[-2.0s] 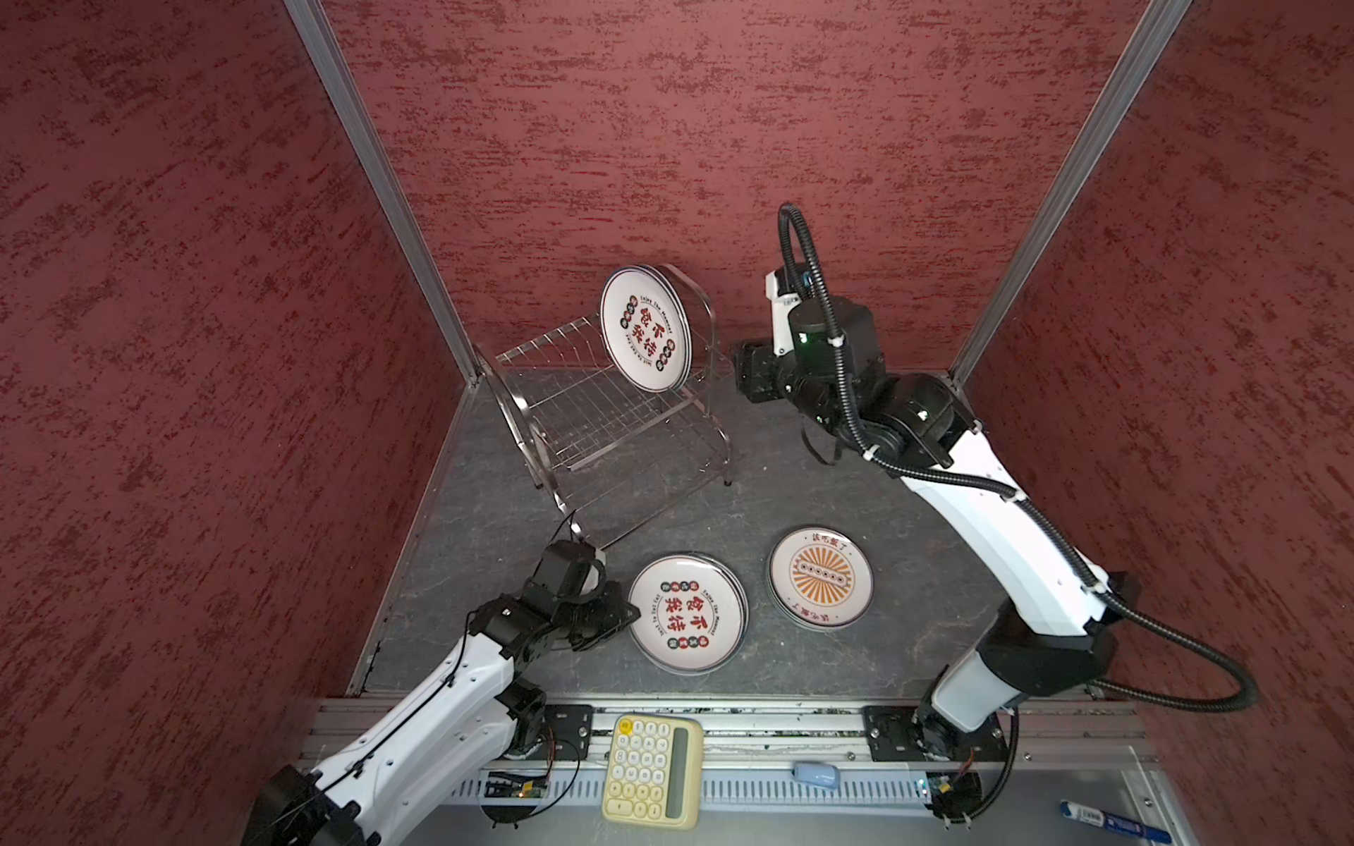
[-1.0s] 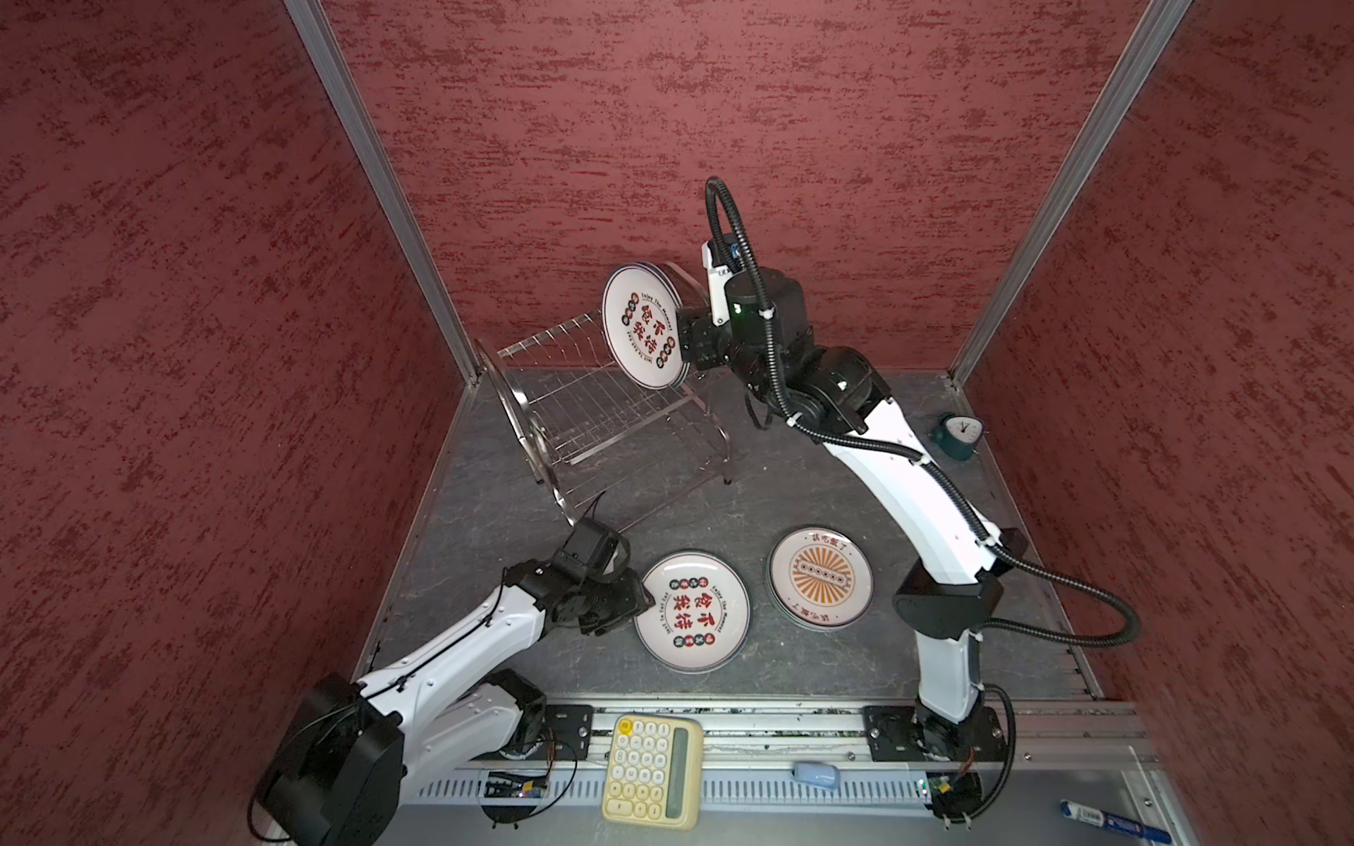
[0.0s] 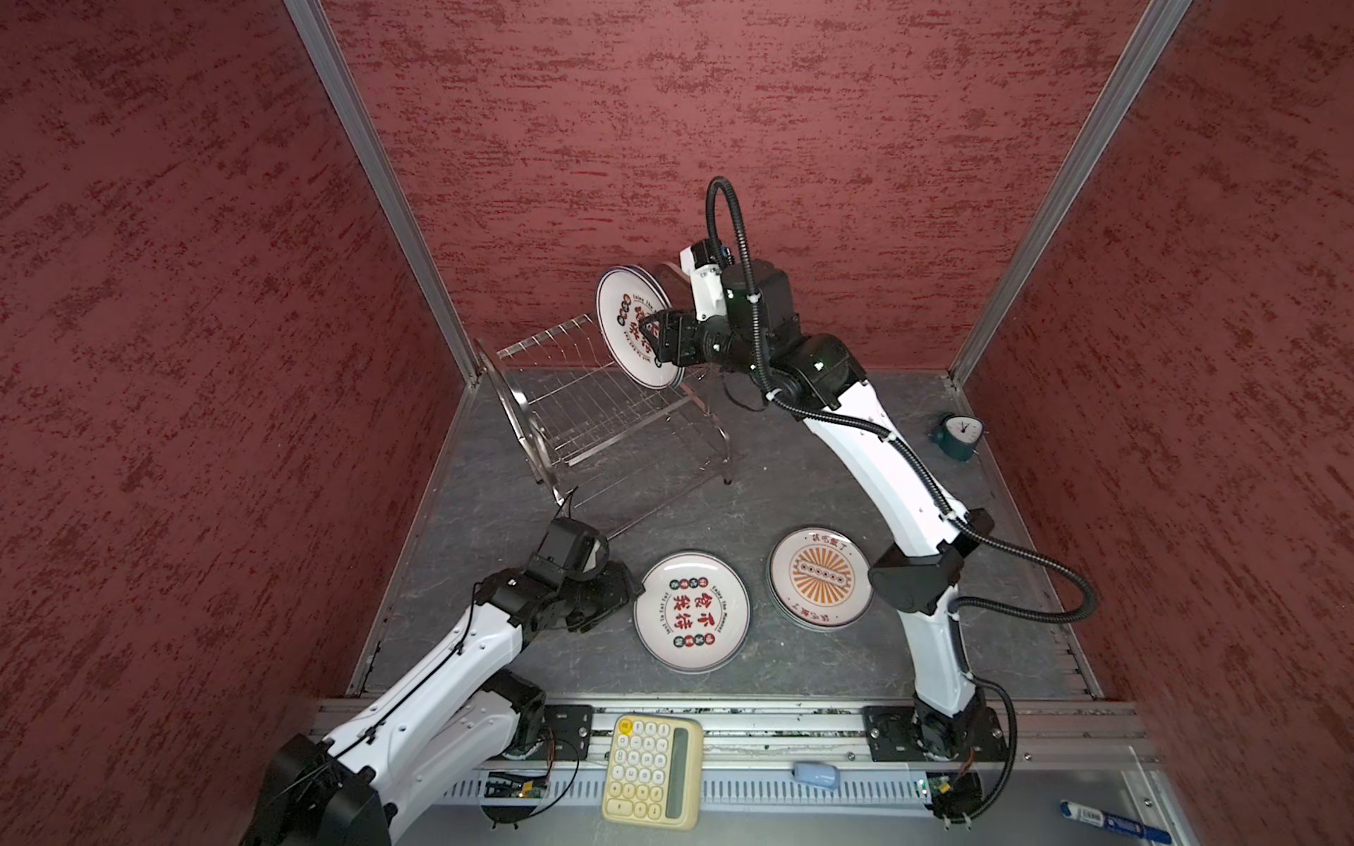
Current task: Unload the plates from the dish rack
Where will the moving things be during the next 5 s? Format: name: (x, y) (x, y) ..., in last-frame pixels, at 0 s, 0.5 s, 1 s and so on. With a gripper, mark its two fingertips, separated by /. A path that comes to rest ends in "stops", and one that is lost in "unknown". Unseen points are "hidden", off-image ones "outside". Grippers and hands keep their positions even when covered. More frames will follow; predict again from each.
robot's left gripper: (616, 606)/(643, 589) (615, 610)/(643, 593) (616, 612)/(643, 595) (617, 613)/(644, 596) (616, 614)/(644, 597) (617, 614)/(644, 597) (614, 613)/(641, 596) (610, 611)/(637, 595) (623, 562)/(652, 549) (637, 458)/(672, 448) (595, 388)/(629, 375)
robot's right gripper: (640, 324)/(676, 319) (638, 325)/(672, 321) (641, 326)/(674, 324) (667, 325)/(699, 326) (690, 292)/(717, 291) (650, 313)/(678, 307) (645, 319)/(675, 313) (646, 321)/(679, 314) (665, 313)/(701, 306) (693, 289)/(725, 286) (666, 305)/(694, 304)

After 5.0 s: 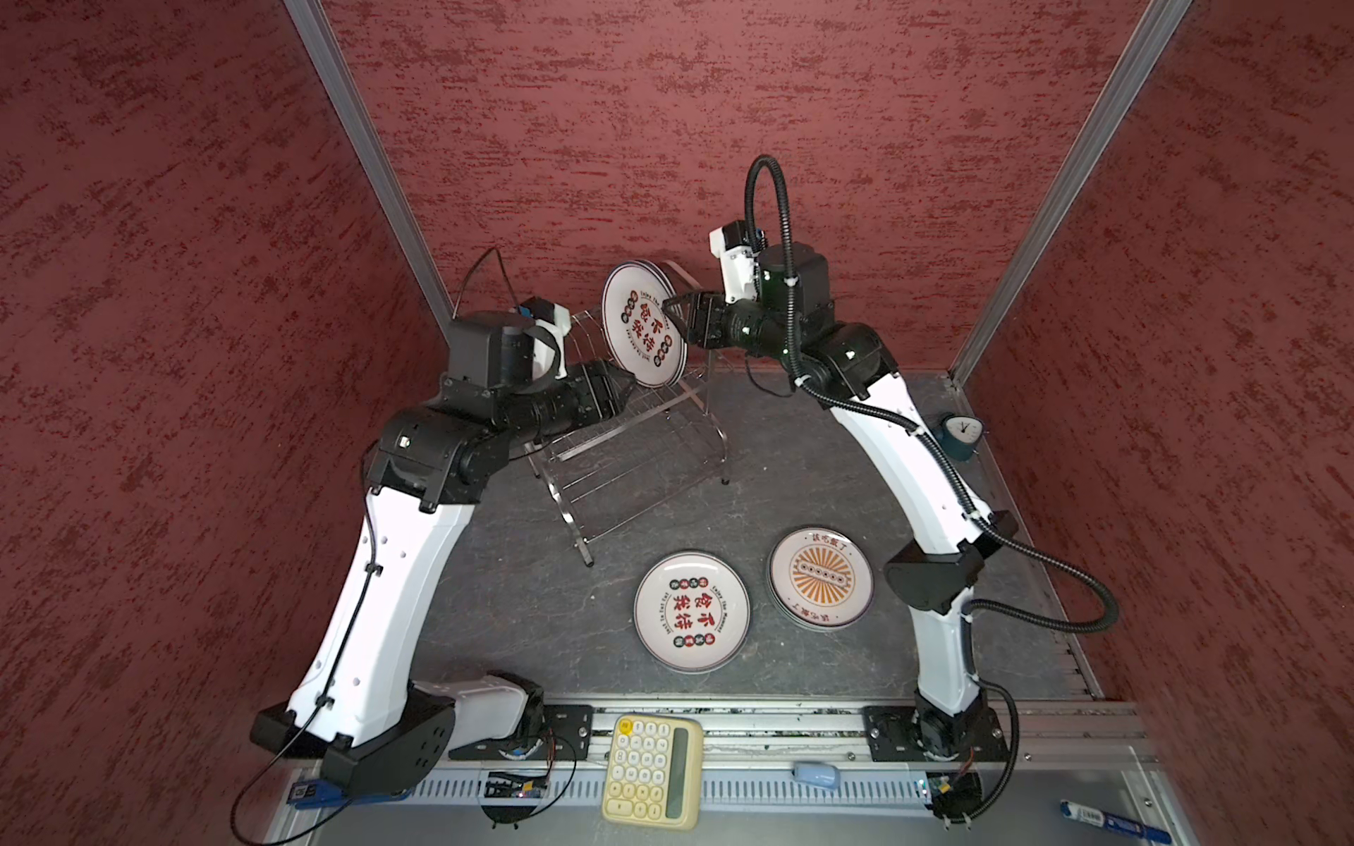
white plate with red characters: (643, 326) (635, 328) (622, 336) (621, 336) (617, 337) (616, 338) (611, 343) (611, 343) (613, 346) stops
white plate with black clover outline: (647, 324) (639, 326) (633, 332) (635, 329) (638, 325) (645, 321) (654, 301) (682, 266) (721, 295) (783, 453) (754, 487)
robot's left gripper: (600, 392)/(634, 380) (598, 372)/(627, 360) (592, 380)/(620, 368) (590, 381)/(617, 369) (585, 386)/(614, 374) (585, 392)/(614, 379) (581, 393)/(611, 379) (572, 395)/(604, 381) (591, 426)/(624, 415) (643, 460)/(673, 455) (644, 505)/(677, 501)
robot's right gripper: (668, 303)/(696, 302) (647, 309)/(670, 311) (632, 319)/(652, 322) (640, 328)/(663, 329) (650, 335)/(668, 331) (669, 323)/(674, 321) (672, 310)/(674, 309) (685, 279)/(687, 278) (783, 269)/(786, 269) (832, 458)/(834, 458) (800, 489)/(802, 490)

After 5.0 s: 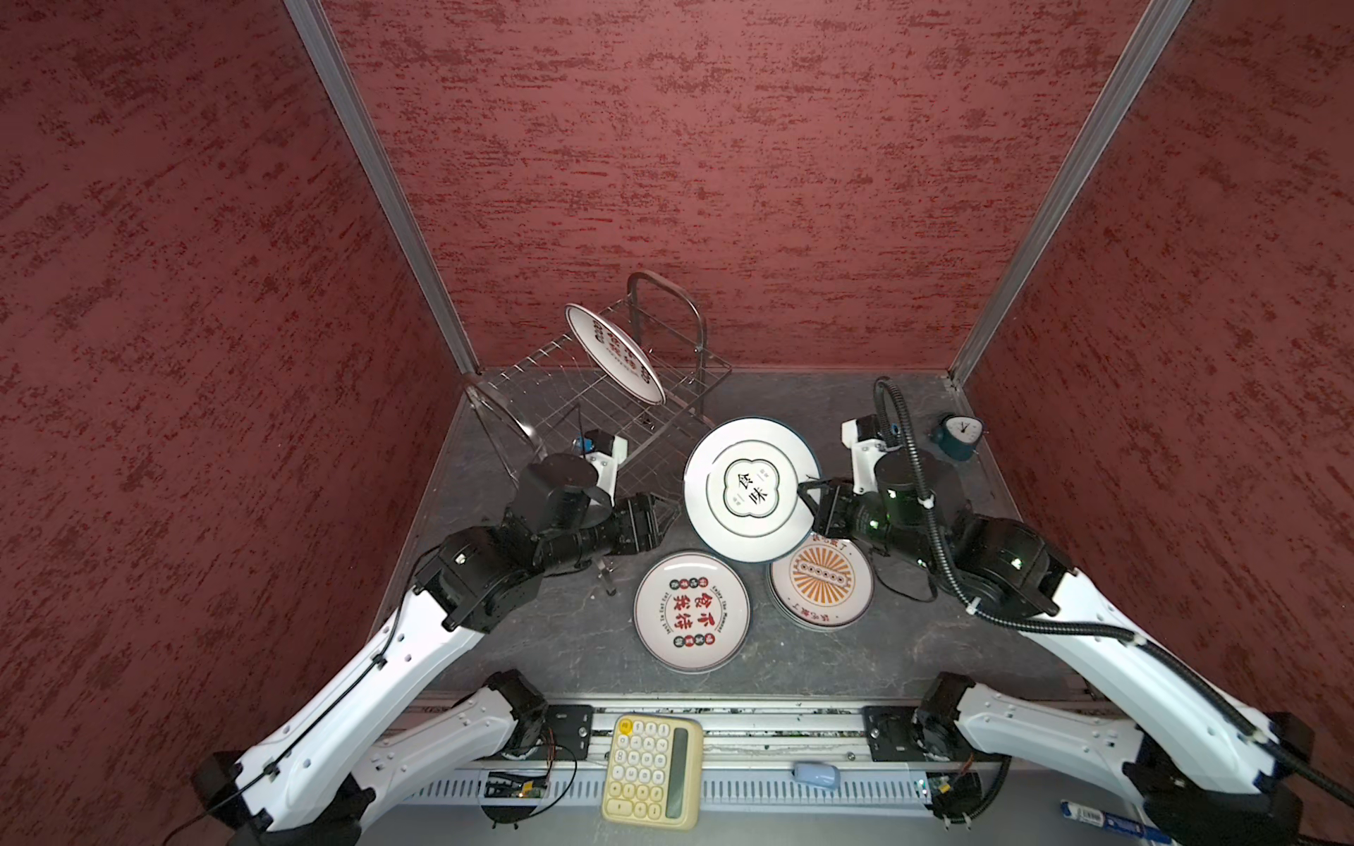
white plate with red characters: (613, 353) (613, 353) (611, 353) (611, 353) (611, 353) (611, 352) (611, 351) (611, 349) (611, 347) (610, 331) (607, 324)
white plate with black clover outline: (751, 489) (726, 527) (720, 550) (716, 567) (680, 597) (679, 604) (687, 605) stops
robot's left gripper: (647, 512)/(679, 508) (665, 541)/(694, 537) (674, 554)/(679, 553) (685, 590)/(689, 590) (641, 620)/(644, 619) (638, 616)/(641, 614) (631, 637)/(649, 628) (626, 638)/(651, 624) (606, 596)/(637, 577) (581, 570)/(607, 548) (574, 546)/(602, 525)
robot's right gripper: (799, 490)/(801, 490) (771, 525)/(772, 525) (759, 548)/(760, 549) (744, 565)/(758, 572) (786, 517)/(821, 527) (774, 517)/(815, 522) (730, 484)/(770, 484) (719, 458)/(758, 456) (690, 393)/(729, 380) (597, 352)/(644, 331) (630, 337)/(668, 324)

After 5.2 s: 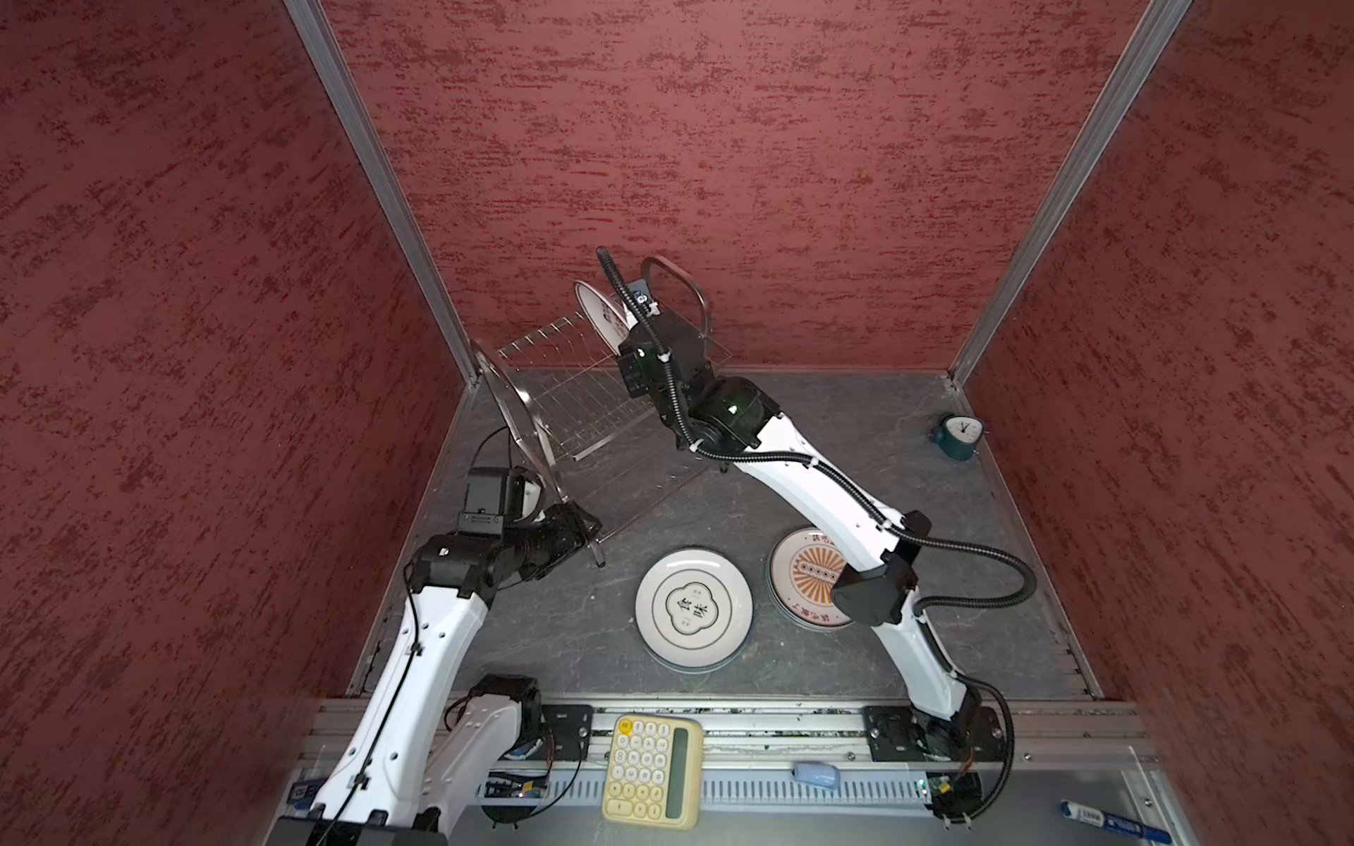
white plate with red characters: (605, 321) (605, 315) (607, 298) (692, 344) (779, 486) (751, 500) (723, 513) (713, 523) (710, 544) (687, 589) (690, 599)
robot's left gripper: (571, 545)/(600, 524) (565, 563)/(607, 533) (563, 568)/(605, 540) (573, 564)/(614, 539) (628, 564)/(672, 553) (651, 548)/(694, 539) (665, 542)/(700, 532) (676, 540)/(682, 538) (669, 559)/(671, 558) (647, 602)/(649, 601) (641, 621)/(659, 611)
robot's right gripper: (634, 337)/(658, 328) (637, 333)/(641, 331) (643, 314)/(648, 312) (767, 319)/(772, 317) (801, 496)/(805, 497) (764, 518)/(767, 519) (743, 522)/(745, 523) (737, 527)/(740, 530) (736, 534)/(754, 546) (765, 516)/(809, 534) (799, 505)/(849, 524)

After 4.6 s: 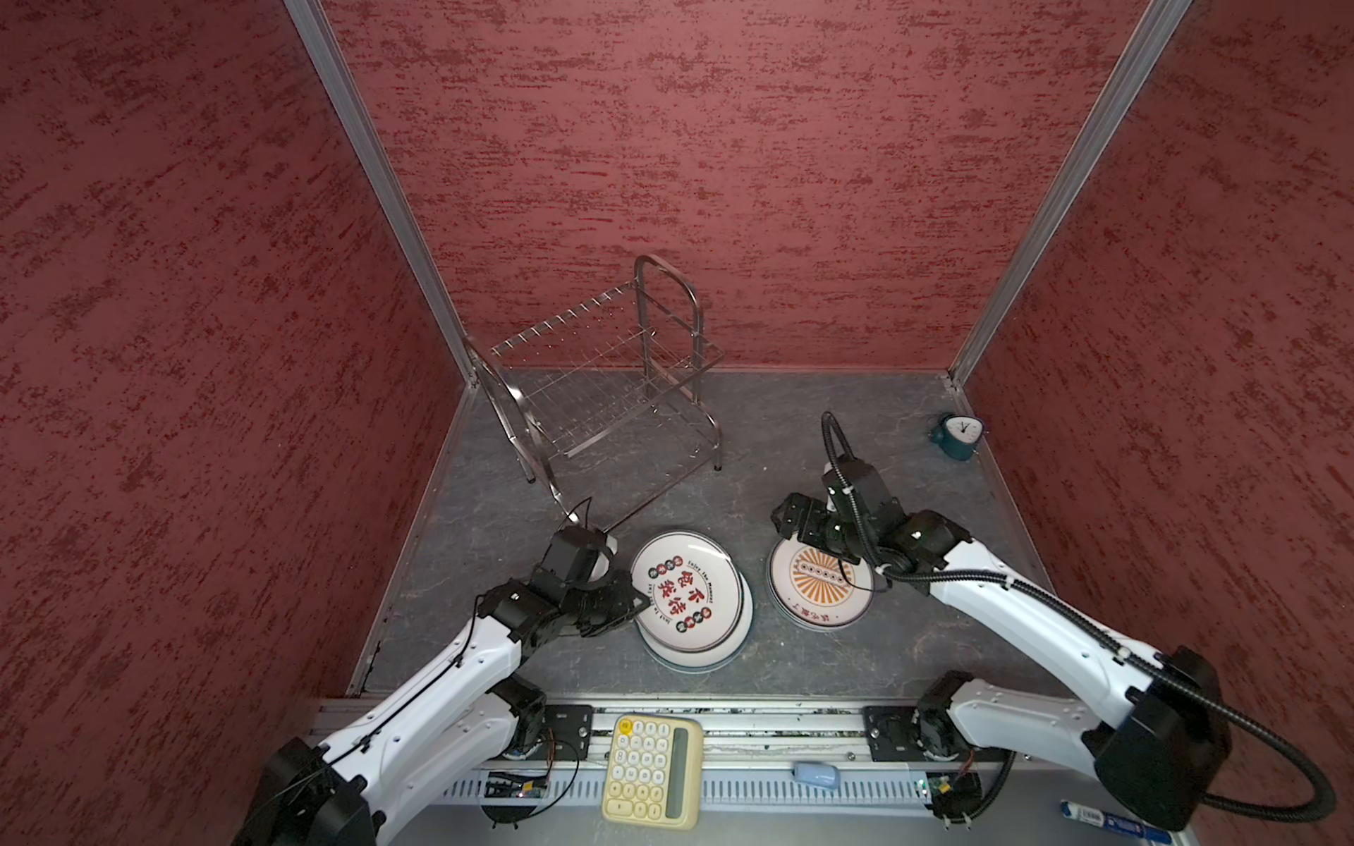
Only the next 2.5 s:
metal wire dish rack: (599, 396) (599, 396) (585, 391) (571, 386) stops
robot's left gripper: (647, 605)/(649, 603) (637, 622)/(660, 609) (621, 610)/(671, 591) (570, 475)/(625, 471) (534, 475)/(584, 474) (534, 469)/(584, 470)
robot's right gripper: (773, 516)/(818, 534) (807, 502)/(859, 521) (845, 489)/(901, 510) (877, 469)/(933, 488) (902, 460)/(955, 482) (898, 470)/(952, 486)

